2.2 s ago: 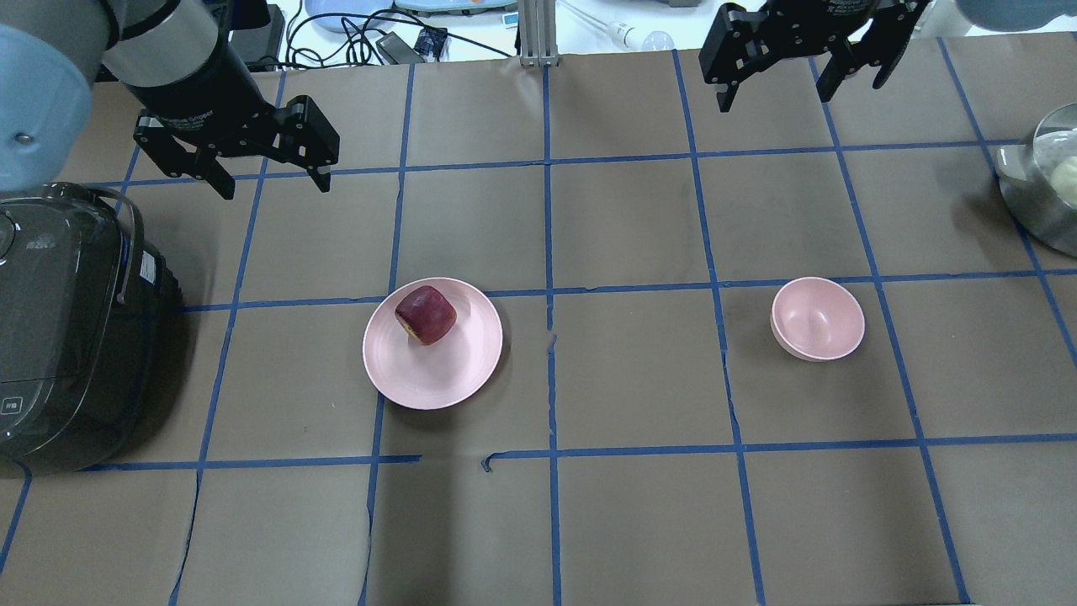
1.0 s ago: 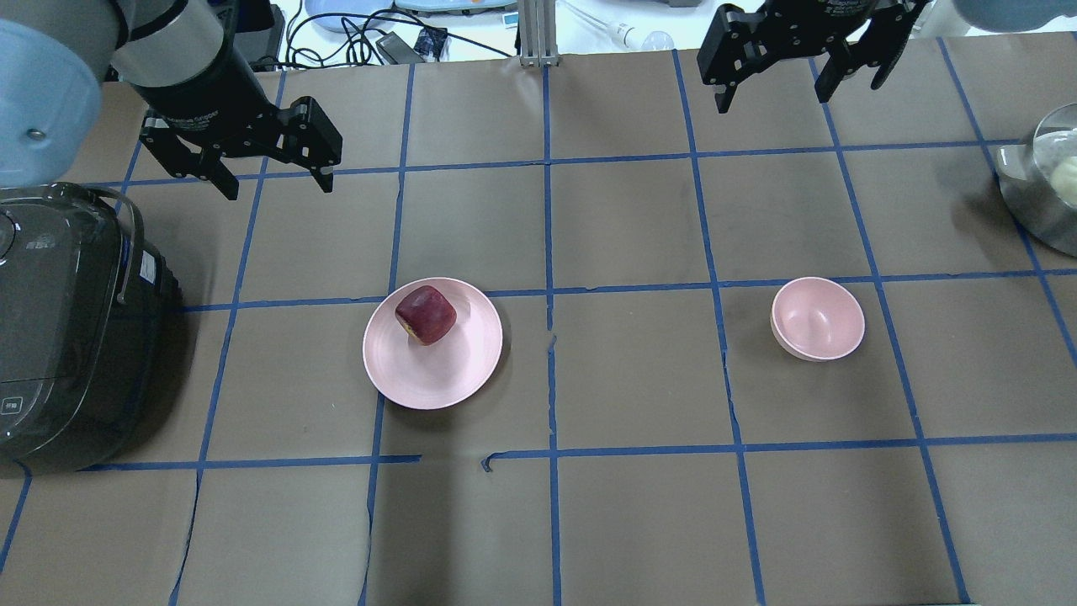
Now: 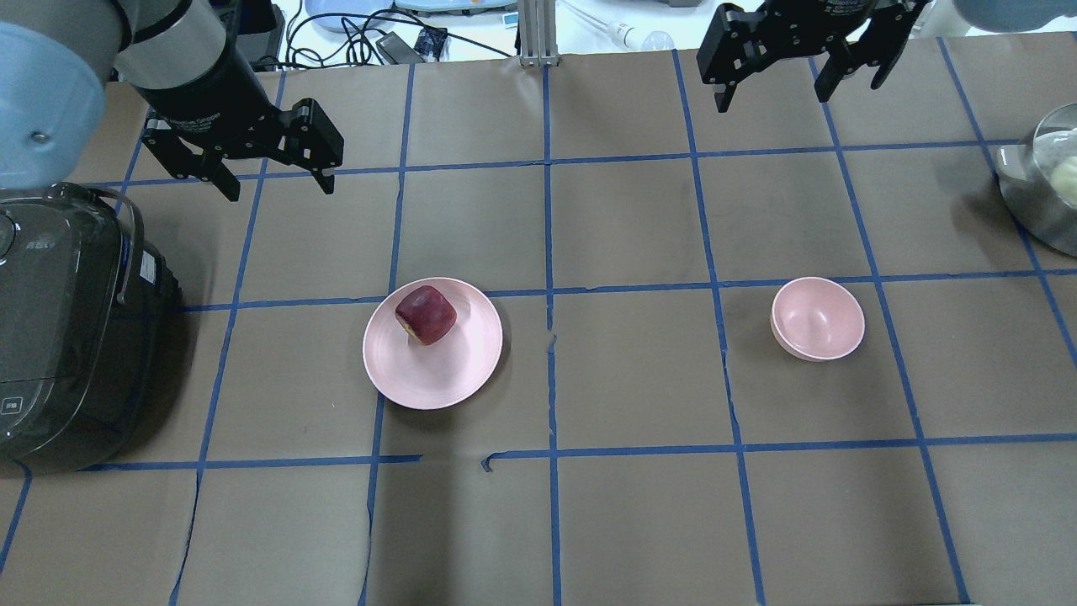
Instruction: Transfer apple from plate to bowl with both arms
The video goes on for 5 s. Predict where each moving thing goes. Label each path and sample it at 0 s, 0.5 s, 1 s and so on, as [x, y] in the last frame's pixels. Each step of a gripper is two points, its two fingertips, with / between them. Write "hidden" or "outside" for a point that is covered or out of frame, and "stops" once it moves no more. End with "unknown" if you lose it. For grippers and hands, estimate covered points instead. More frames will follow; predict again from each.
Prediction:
dark red apple: [426, 315] [426, 315] [426, 315] [426, 315] [426, 315] [426, 315] [426, 315] [426, 315] [423, 305] [420, 282] [427, 264]
small pink bowl: [818, 318] [818, 318] [818, 318] [818, 318] [818, 318] [818, 318] [803, 316] [773, 313] [705, 311] [647, 319] [638, 328]
robot's left gripper: [241, 195]/[328, 187] [242, 195]/[328, 188] [242, 197]/[328, 189] [258, 206]/[342, 193] [314, 257]/[384, 227] [372, 304]/[428, 264] [393, 323]/[442, 284] [401, 332]/[448, 295] [407, 317]/[443, 293] [397, 277]/[439, 261] [407, 259]/[452, 252]
robot's right gripper: [724, 104]/[816, 95] [723, 104]/[815, 96] [722, 111]/[813, 103] [778, 123]/[866, 122] [850, 223]/[927, 229] [818, 317]/[882, 319] [826, 331]/[856, 330] [829, 326]/[836, 326] [735, 313]/[739, 314] [676, 326]/[679, 327] [656, 313]/[700, 316]

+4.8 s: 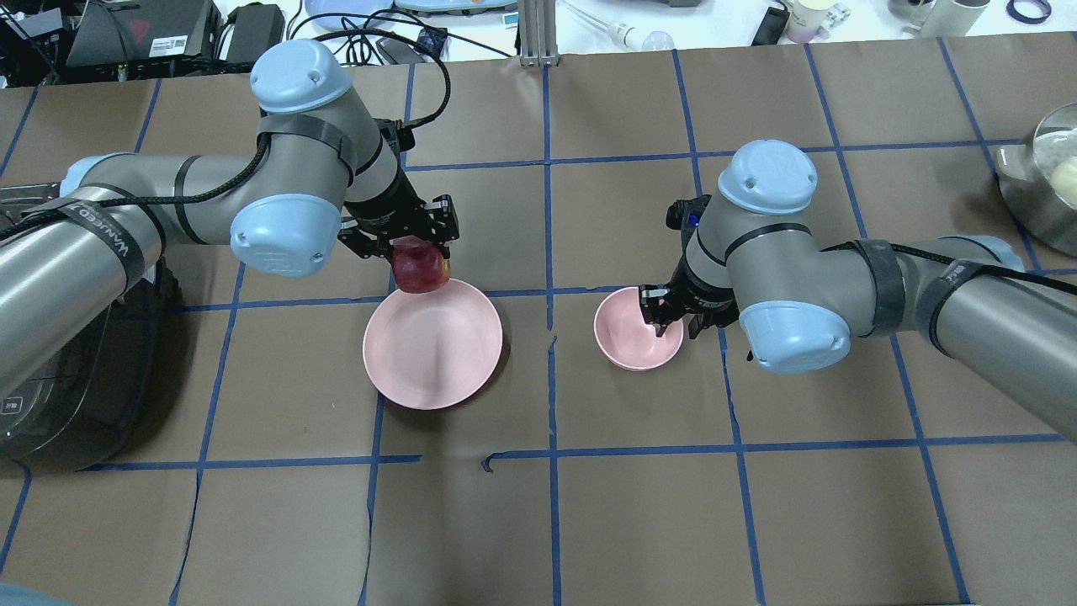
dark red apple: [419, 264] [452, 263] [536, 276] [610, 307] [640, 329] stops
robot's left gripper: [401, 263]/[445, 253] [432, 256]/[477, 250] [525, 271]/[570, 260] [594, 304]/[639, 291] [616, 325]/[661, 311] [608, 329]/[667, 311] [557, 292]/[621, 280] [408, 252]/[474, 251] [274, 201]/[355, 196] [218, 180]/[308, 175] [217, 176]/[308, 170]
robot's right gripper: [663, 328]/[687, 330] [656, 254]/[722, 259] [689, 143]/[778, 149] [713, 135]/[810, 142] [758, 119]/[856, 129] [761, 107]/[858, 122] [758, 91]/[855, 108] [756, 97]/[852, 115] stops

